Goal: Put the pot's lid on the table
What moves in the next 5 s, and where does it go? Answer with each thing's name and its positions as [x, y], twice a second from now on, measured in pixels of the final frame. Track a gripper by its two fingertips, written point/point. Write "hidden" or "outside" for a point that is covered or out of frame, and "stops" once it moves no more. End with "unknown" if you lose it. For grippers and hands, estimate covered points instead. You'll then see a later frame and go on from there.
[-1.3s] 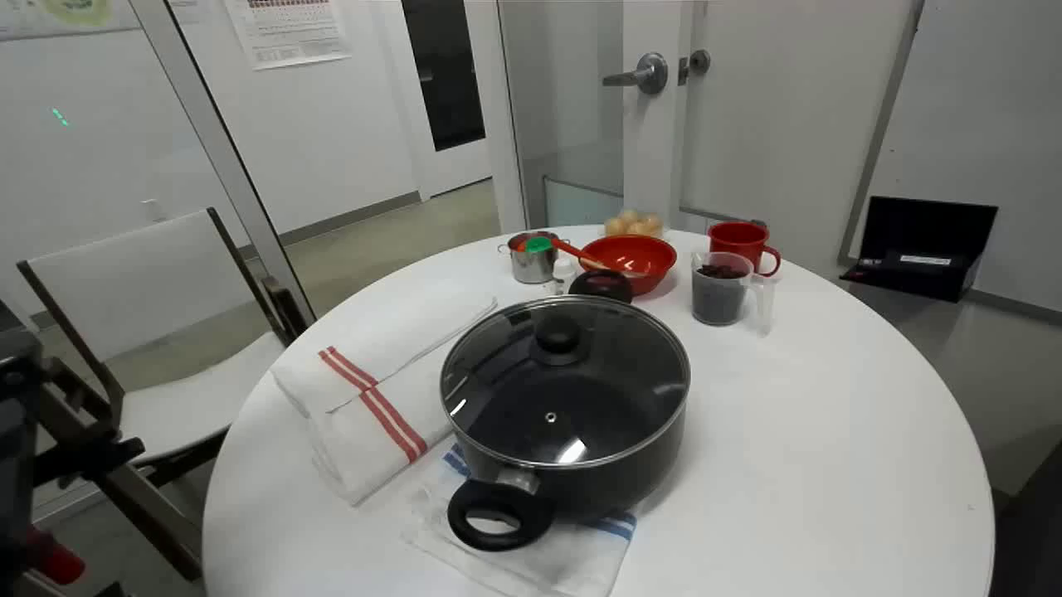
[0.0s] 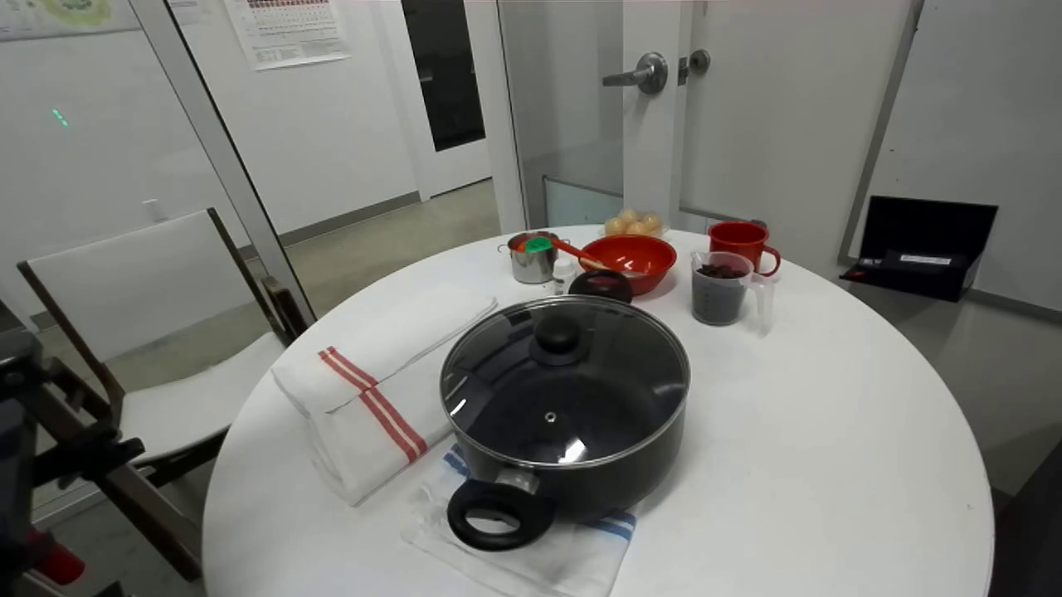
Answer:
glass pot lid with black knob: [564, 376] [564, 376] [564, 376] [564, 376] [564, 376] [564, 376] [565, 377] [567, 378] [567, 363] [555, 295] [486, 219]
gripper: outside [453, 27]/[377, 35] [521, 170]/[444, 152] [572, 243]/[497, 218] [584, 295]/[515, 266] [585, 334]/[519, 302] [586, 359]/[522, 324] [579, 358]/[540, 337] [578, 348]/[544, 331] [568, 265]/[531, 255] [496, 182]/[460, 180]

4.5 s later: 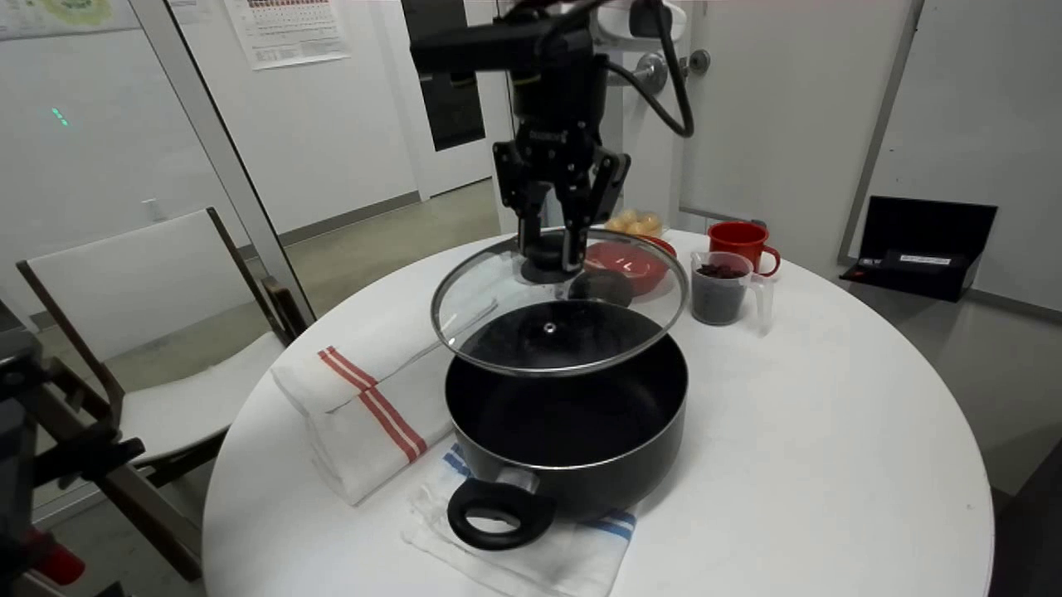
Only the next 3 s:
glass pot lid with black knob: [559, 300] [490, 221] [437, 208] [445, 262] [449, 285] [453, 308] [456, 328]
gripper: [571, 272]/[534, 261] [502, 185]/[465, 182] [453, 179]/[419, 178] [461, 243]/[431, 239] [466, 287]/[438, 283] [470, 313]/[444, 308] [470, 313]/[445, 308]

